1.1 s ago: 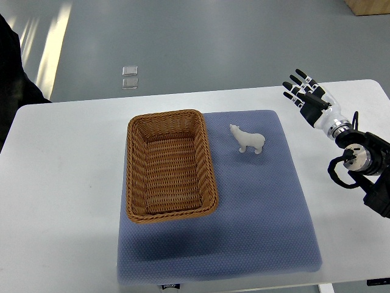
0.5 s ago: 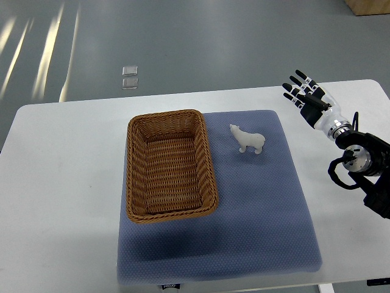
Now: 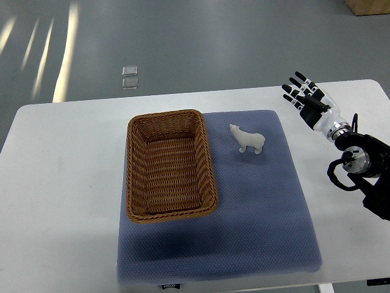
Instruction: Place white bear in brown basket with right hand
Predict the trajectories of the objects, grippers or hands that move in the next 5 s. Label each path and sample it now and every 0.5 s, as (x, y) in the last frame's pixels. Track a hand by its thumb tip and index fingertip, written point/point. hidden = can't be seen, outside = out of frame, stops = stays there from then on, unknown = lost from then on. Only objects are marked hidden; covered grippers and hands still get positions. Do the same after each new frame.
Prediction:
white toy bear: (249, 139) (249, 139) (249, 139) (249, 139) (249, 139) (249, 139) (249, 139) (249, 139) (249, 139) (249, 139) (237, 124)
right robot hand: (297, 98)/(296, 73) (298, 98)/(298, 74) (293, 96)/(297, 72) (288, 94)/(295, 70) (281, 92)/(292, 69) (265, 92)/(277, 67) (252, 124)/(248, 84) (257, 147)/(243, 108) (256, 150)/(240, 115) (255, 152)/(238, 122) (240, 136)/(228, 106)

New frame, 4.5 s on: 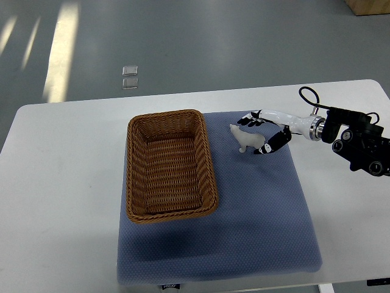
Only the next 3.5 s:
white toy bear: (249, 139) (236, 124) (224, 109) (209, 105) (184, 140) (160, 175) (168, 175) (176, 176)
right robot hand: (254, 152)/(238, 122) (240, 136)/(228, 106) (226, 120)/(218, 90) (211, 112)/(204, 82) (194, 130)/(175, 104) (178, 148)/(149, 124) (215, 116)/(206, 95) (253, 84)/(263, 65)

